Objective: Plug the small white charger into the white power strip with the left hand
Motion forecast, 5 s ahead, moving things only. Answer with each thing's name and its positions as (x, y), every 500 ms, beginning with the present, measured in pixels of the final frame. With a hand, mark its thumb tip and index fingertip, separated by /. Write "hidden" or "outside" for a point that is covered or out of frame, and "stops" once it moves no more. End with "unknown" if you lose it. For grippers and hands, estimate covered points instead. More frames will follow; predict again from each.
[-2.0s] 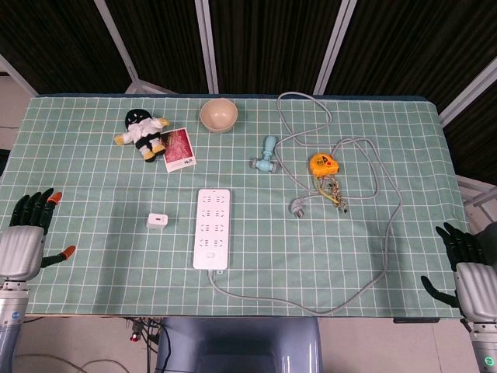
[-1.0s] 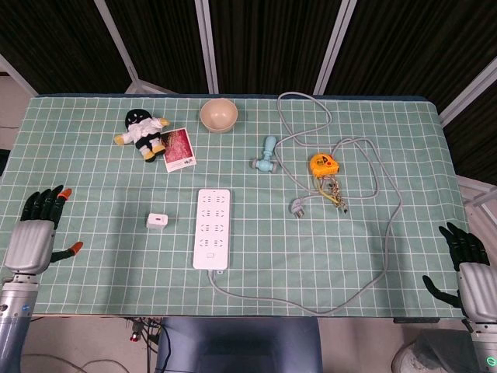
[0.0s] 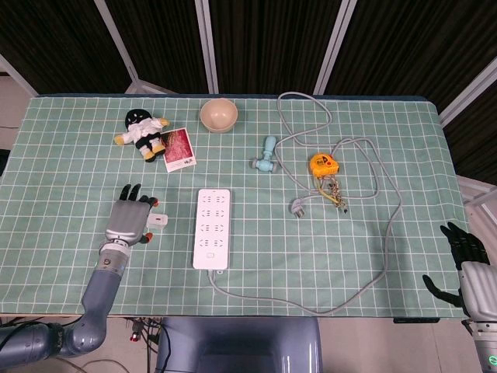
small white charger: (157, 221) (157, 221) (158, 221) (169, 211) (193, 202) (204, 204) (208, 206) (209, 207) stops
left robot hand: (151, 235)/(157, 204) (156, 232)/(160, 207) (160, 228)/(163, 211) (171, 220)/(172, 204) (196, 211)/(199, 194) (207, 212)/(209, 195) (211, 213)/(213, 197) stops

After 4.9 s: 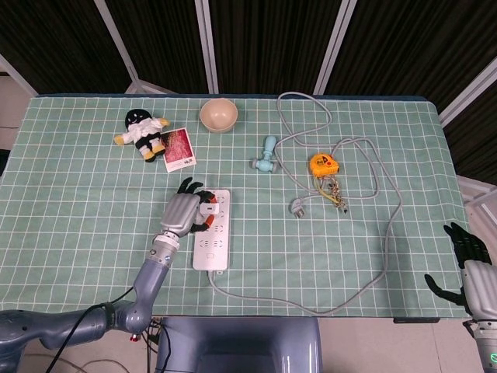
left robot hand: (212, 216)/(214, 200) (208, 216)/(209, 200) (208, 218)/(208, 202) (198, 227)/(197, 177) (216, 216)/(202, 203) (233, 214)/(206, 213) (230, 207)/(203, 206) (230, 212)/(203, 210) (227, 213)/(202, 210) stops

